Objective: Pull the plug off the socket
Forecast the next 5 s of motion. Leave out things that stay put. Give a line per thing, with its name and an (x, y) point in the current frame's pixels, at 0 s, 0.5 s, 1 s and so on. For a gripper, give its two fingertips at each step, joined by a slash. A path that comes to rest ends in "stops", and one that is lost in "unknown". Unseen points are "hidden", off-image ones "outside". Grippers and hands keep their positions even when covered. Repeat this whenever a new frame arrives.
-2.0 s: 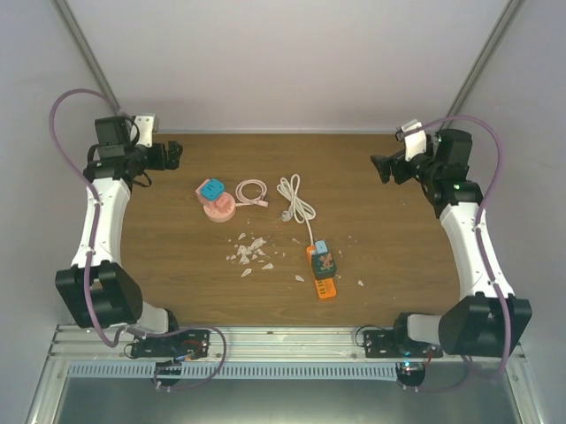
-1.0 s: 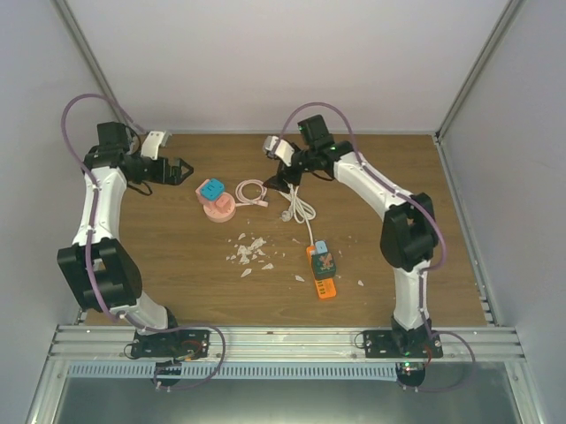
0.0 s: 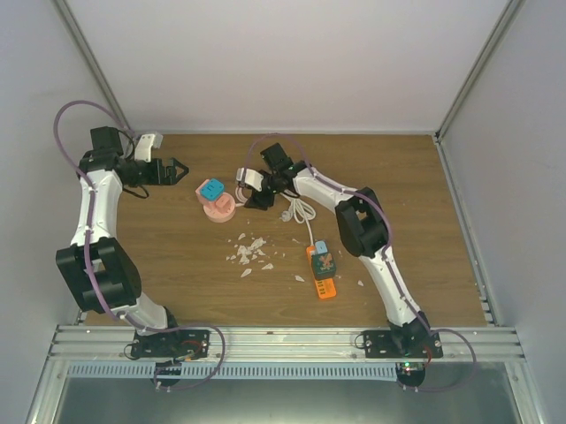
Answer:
blue plug adapter: (212, 189) (211, 190) (217, 199) (233, 221) (240, 231) (241, 231) (242, 230) (242, 229) (242, 229) hidden hidden
pink cube adapter: (208, 194) (207, 195) (212, 203) (228, 224) (235, 233) hidden hidden hidden hidden hidden hidden
round pink socket with cord: (219, 208) (218, 208) (224, 217) (239, 239) (247, 249) (247, 249) (247, 249) (247, 249) (247, 249) (247, 249) (243, 246)
robot's left gripper: (163, 170)/(187, 170) (163, 170)/(187, 170) (164, 170)/(188, 173) (186, 191)/(207, 205) (210, 209)/(226, 236) (230, 221)/(240, 249) (239, 229)/(245, 254) (242, 229)/(246, 244) (243, 221)/(247, 233) (240, 220)/(245, 233) (236, 218)/(242, 228)
robot's right gripper: (245, 206)/(248, 189) (241, 209)/(242, 201) (247, 216)/(247, 213) (265, 238)/(265, 235) (271, 252)/(270, 239) (278, 235)/(279, 212) (285, 235)/(289, 210) stops

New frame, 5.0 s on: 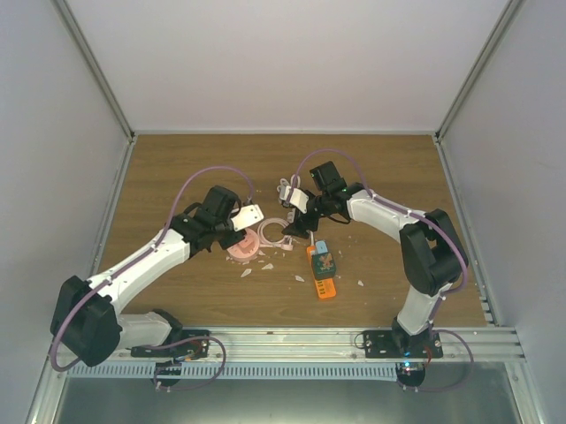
blue plug adapter: hidden hidden hidden (235, 215) (232, 215) (232, 217) (231, 218) (229, 217) (228, 217) (226, 215) (224, 201)
robot's left gripper: (236, 218)/(242, 228) (230, 214)/(235, 222) (229, 216)/(233, 222) (232, 218)/(235, 222) (230, 218)/(234, 220) (231, 220)/(235, 222) (230, 220)/(235, 222) (228, 219)/(233, 220) (227, 218)/(231, 219) (223, 218)/(226, 218) (220, 200)/(223, 200)
robot's right gripper: (283, 232)/(288, 207) (284, 231)/(288, 205) (285, 233)/(289, 207) (277, 232)/(284, 204) (251, 238)/(262, 211) (234, 243)/(245, 217) (233, 241)/(244, 219) (233, 238)/(241, 222) (234, 240)/(242, 223) (237, 240)/(245, 222) (238, 236)/(249, 210)

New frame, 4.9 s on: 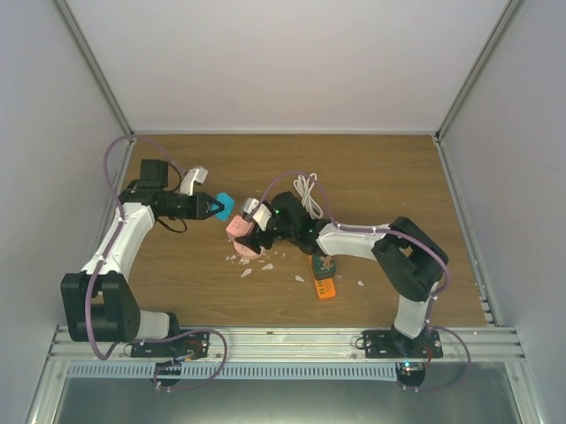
blue plug adapter: (223, 206) (230, 198) (240, 203) (245, 205) (244, 206) (246, 204) (248, 203) (244, 175) (248, 168) (245, 164) (243, 162)
robot's left gripper: (220, 207)/(223, 207) (224, 193)/(226, 196) (239, 202)/(239, 207) (243, 206)/(244, 211) (241, 207)/(242, 216) (240, 207)/(241, 217) (241, 205)/(241, 209) (236, 179)/(237, 183) (241, 171)/(243, 175) (242, 171)/(243, 174) (238, 168)/(239, 171)
robot's right gripper: (237, 239)/(248, 213) (259, 220)/(263, 194) (257, 209)/(255, 189) (246, 213)/(245, 207) (247, 213)/(246, 209) (249, 211)/(248, 206) (251, 213)/(249, 202) (271, 198)/(271, 173) (268, 196)/(264, 173) (265, 195)/(260, 172) (266, 201)/(262, 181)

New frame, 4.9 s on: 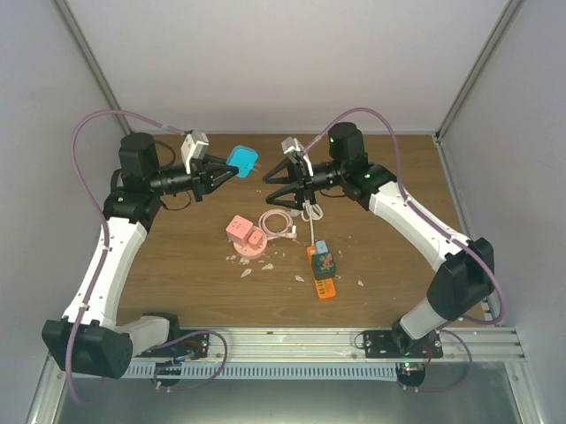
blue plug adapter: (242, 162) (245, 164) (250, 167) (253, 172) (255, 175) (258, 178) (260, 178) (256, 174) (222, 159) (190, 148) (179, 152)
robot's left gripper: (235, 166)/(237, 169) (240, 170)/(241, 174) (243, 172)/(245, 176) (246, 176)/(247, 180) (247, 178)/(248, 182) (251, 184)/(252, 188) (254, 183)/(255, 186) (250, 179)/(250, 182) (217, 160)/(219, 162) (183, 152)/(185, 151) (175, 157)/(177, 156)
robot's right gripper: (267, 200)/(264, 181) (265, 201)/(261, 181) (267, 202)/(263, 181) (268, 203)/(263, 183) (269, 204)/(264, 184) (268, 201)/(263, 182) (265, 199)/(261, 182) (266, 189)/(261, 166) (283, 163)/(283, 139) (284, 166)/(288, 142) (283, 177)/(289, 155)

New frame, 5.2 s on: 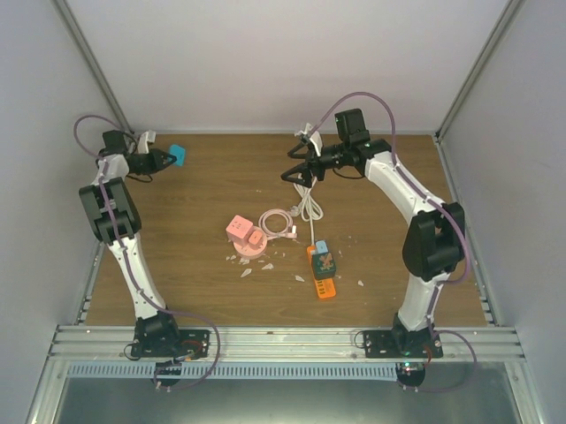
pink cube adapter: (240, 230) (240, 230) (240, 230) (240, 230) (240, 230) (240, 230) (240, 230) (243, 227) (246, 224) stops
round pink socket with cord: (250, 244) (250, 244) (250, 244) (250, 244) (250, 244) (250, 244) (250, 244) (254, 240) (257, 236) stops
robot's left gripper: (174, 159)/(176, 158) (172, 164)/(177, 161) (164, 166)/(176, 162) (165, 156)/(181, 164) (207, 180)/(209, 204) (241, 202)/(230, 229) (248, 214)/(237, 238) (247, 221)/(242, 239) (248, 216)/(246, 234) stops
robot's right gripper: (283, 177)/(289, 155) (283, 180)/(289, 159) (286, 195)/(292, 173) (278, 214)/(283, 186) (282, 231)/(285, 201) (285, 237)/(287, 207) (286, 238)/(288, 209) (281, 230)/(284, 202) (272, 238)/(272, 217) (264, 233)/(265, 213) (264, 233)/(265, 221)

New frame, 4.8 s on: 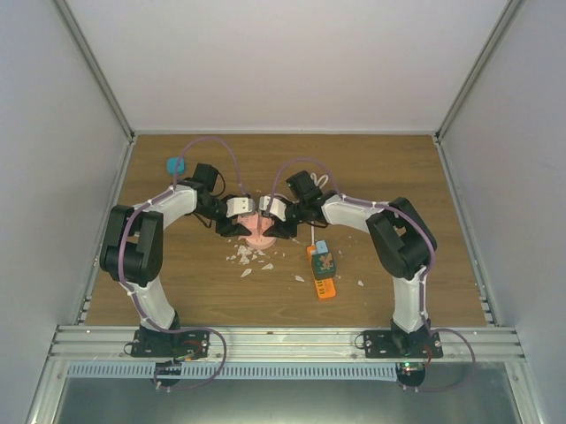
pink cube adapter: (249, 222) (249, 222) (250, 218) (250, 217) (239, 210) (206, 188) (178, 176) (163, 179) (162, 185) stops
robot's left gripper: (251, 216)/(251, 233) (252, 215)/(251, 233) (253, 211)/(253, 228) (253, 209)/(252, 228) (242, 201)/(242, 219) (205, 177)/(209, 196) (175, 164)/(178, 183) (157, 170)/(156, 188) (163, 175)/(160, 192) (165, 175)/(162, 195) (172, 173)/(172, 195)

